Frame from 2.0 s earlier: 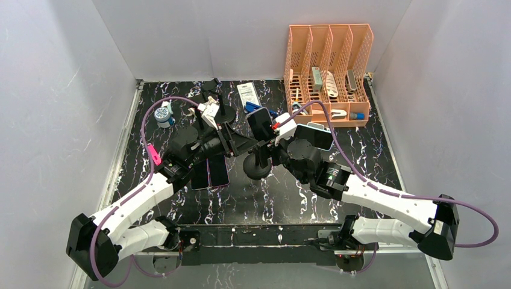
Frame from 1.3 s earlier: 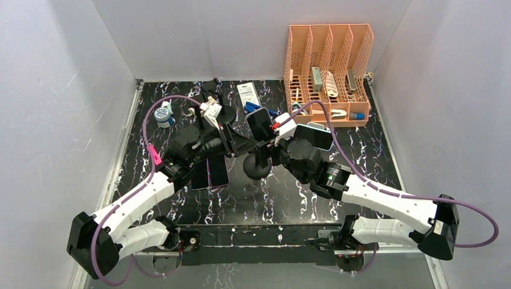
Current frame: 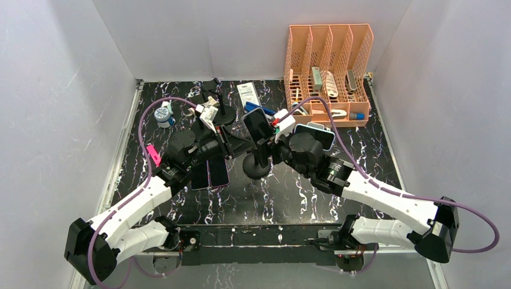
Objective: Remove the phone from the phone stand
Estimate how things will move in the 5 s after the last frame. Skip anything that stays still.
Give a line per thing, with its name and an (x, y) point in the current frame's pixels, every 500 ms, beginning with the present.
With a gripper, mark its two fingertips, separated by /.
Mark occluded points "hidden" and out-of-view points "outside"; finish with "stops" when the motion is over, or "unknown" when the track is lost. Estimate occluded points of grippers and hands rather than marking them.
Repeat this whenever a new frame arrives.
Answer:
black smartphone: (258, 126) (258, 127) (258, 128) (258, 130) (259, 132) (260, 134) (263, 132) (260, 125) (254, 114) (250, 109) (249, 108)
robot's left gripper: (251, 141)/(253, 142) (250, 142)/(252, 143) (250, 143)/(252, 144) (250, 141)/(252, 143) (251, 141)/(254, 142) (248, 142)/(255, 145) (240, 140)/(250, 144) (226, 119)/(235, 121) (231, 115)/(239, 116) (237, 111)/(245, 110) (243, 112)/(249, 111)
robot's right gripper: (255, 147)/(273, 136) (255, 148)/(272, 136) (254, 149)/(271, 139) (253, 153)/(269, 142) (255, 156)/(269, 145) (257, 157)/(271, 145) (260, 159)/(274, 146) (259, 151)/(272, 136) (249, 138)/(264, 124) (246, 134)/(261, 122) (245, 134)/(260, 122)

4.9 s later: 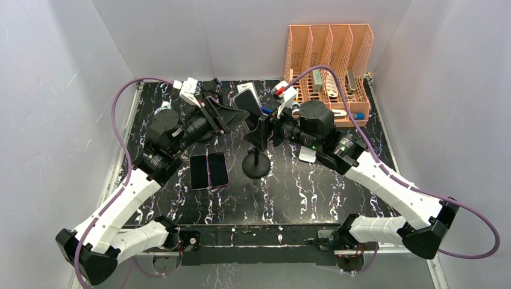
black smartphone: (249, 109) (249, 108) (249, 108) (246, 111) (236, 115) (220, 125) (220, 144) (222, 154) (225, 161) (233, 163) (241, 165)
black round-base phone stand: (257, 157) (257, 157) (257, 157) (257, 157) (257, 157) (257, 157) (257, 157) (257, 157) (257, 156) (262, 157) (268, 159)
robot's left gripper: (242, 112)/(248, 112) (246, 112)/(250, 111) (249, 113)/(252, 113) (248, 115)/(250, 114) (231, 114)/(233, 113) (214, 122)/(217, 121) (217, 143)/(219, 143) (220, 151)/(223, 151) (223, 158)/(226, 158) (232, 160)/(235, 160) (239, 161)/(242, 161)
robot's right gripper: (245, 134)/(261, 122) (245, 133)/(262, 121) (244, 133)/(260, 121) (245, 134)/(261, 122) (256, 134)/(274, 117) (266, 142)/(283, 129) (266, 141)/(279, 135) (267, 141)/(278, 136) (269, 138)/(272, 136) (276, 139)/(276, 139) (282, 141)/(282, 141)

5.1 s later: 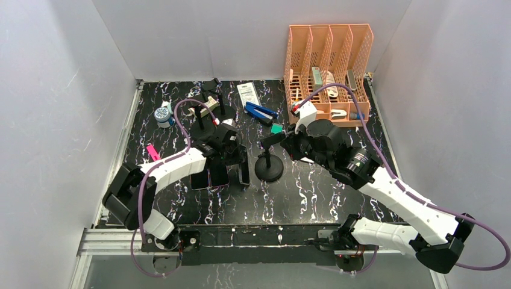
robot's left gripper: (242, 160)/(244, 160) (247, 157)/(249, 156) (245, 160)/(247, 159) (239, 163)/(243, 161) (233, 165)/(241, 163) (229, 159)/(240, 155) (232, 128)/(247, 128) (250, 136)/(262, 151) (263, 137)/(274, 153) (269, 137)/(276, 145) (273, 139)/(275, 141)
robot's right gripper: (283, 141)/(283, 141) (284, 142)/(284, 142) (284, 142)/(284, 142) (284, 142)/(284, 142) (284, 142)/(284, 142) (284, 143)/(284, 143) (284, 143)/(284, 143) (284, 143)/(284, 143) (284, 143)/(284, 143) (283, 143)/(283, 143) (275, 144)/(293, 136)

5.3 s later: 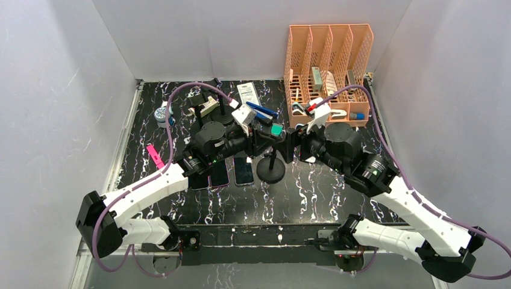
black round-base phone stand: (271, 159) (268, 147) (261, 135) (249, 123) (244, 118) stops
robot's left gripper: (272, 136)/(275, 139) (268, 123)/(272, 125) (266, 105)/(271, 107) (252, 91)/(257, 92) (248, 85)/(252, 86) (245, 88)/(251, 88) (231, 88)/(251, 89) (203, 95)/(225, 95) (214, 128)/(233, 135) (220, 139)/(236, 147) (225, 143)/(241, 153)
robot's right gripper: (276, 143)/(297, 133) (286, 139)/(307, 129) (286, 140)/(307, 130) (293, 140)/(314, 129) (296, 142)/(317, 131) (298, 142)/(319, 130) (293, 142)/(314, 130) (282, 142)/(303, 131) (273, 140)/(295, 134) (313, 123)/(333, 131) (328, 136)/(343, 150)

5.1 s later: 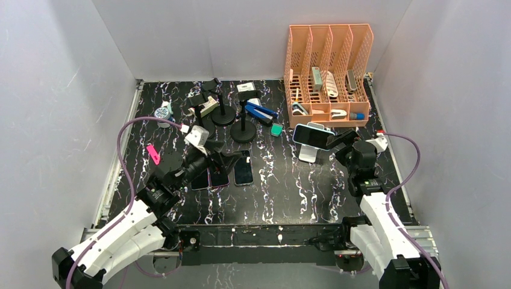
robot's left gripper: (225, 143)/(241, 153) (227, 145)/(243, 157) (226, 146)/(242, 157) (227, 146)/(243, 158) (227, 147)/(244, 158) (227, 147)/(244, 159) (229, 148)/(245, 161) stops
robot's right gripper: (331, 137)/(345, 151) (330, 139)/(341, 152) (328, 138)/(337, 150) (325, 138)/(333, 149) (323, 141)/(333, 149) (326, 143)/(336, 152) (322, 147)/(329, 155) (323, 142)/(329, 150) (323, 139)/(327, 145) (323, 141)/(325, 144) (324, 140)/(325, 141)

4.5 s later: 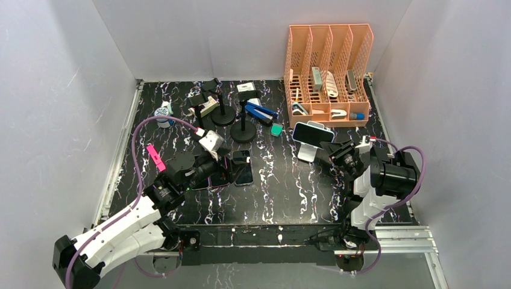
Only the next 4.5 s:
phone in light blue case: (313, 135) (314, 133) (310, 136) (309, 137) (306, 138) (297, 139) (286, 140) (275, 141) (268, 143) (262, 146)
robot's left gripper: (232, 150)/(247, 162) (232, 150)/(248, 163) (233, 150)/(248, 163) (233, 150)/(248, 163) (231, 149)/(247, 162) (224, 144)/(240, 150) (236, 148)/(245, 149) (248, 152)/(254, 152) stops
robot's right gripper: (323, 141)/(325, 144) (324, 140)/(325, 141) (324, 137)/(325, 138) (323, 139)/(325, 139) (322, 140)/(323, 140) (306, 143)/(306, 143) (298, 142)/(298, 142) (290, 143)/(290, 143) (288, 142)/(288, 143) (283, 145)/(282, 145)

